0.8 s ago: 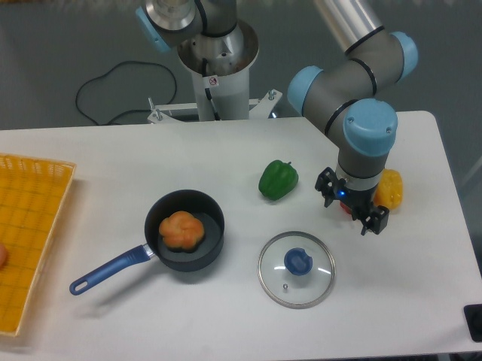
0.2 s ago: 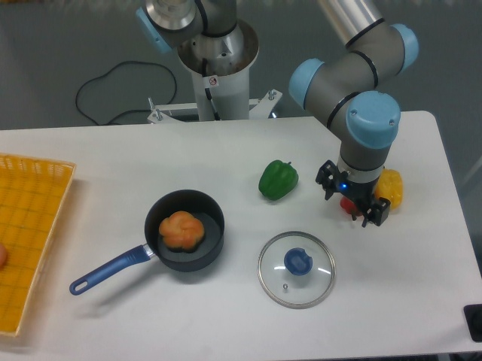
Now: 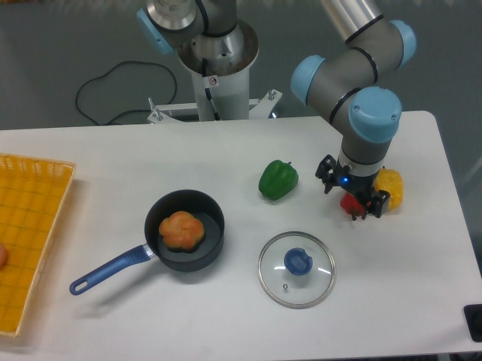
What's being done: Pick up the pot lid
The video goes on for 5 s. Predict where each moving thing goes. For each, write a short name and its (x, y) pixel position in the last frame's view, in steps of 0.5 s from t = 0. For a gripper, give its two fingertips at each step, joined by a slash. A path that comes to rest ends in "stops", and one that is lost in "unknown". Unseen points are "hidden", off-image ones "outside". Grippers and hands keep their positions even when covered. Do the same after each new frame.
gripper: (363, 214)/(329, 191) (362, 211)/(324, 194) (354, 235)/(314, 219) (342, 249)/(310, 223) (327, 259)/(301, 228) (324, 264)/(298, 234) (318, 273)/(291, 242) (315, 272)/(289, 243) (311, 278)/(285, 248) (309, 275)/(283, 246) (303, 273)/(283, 251)

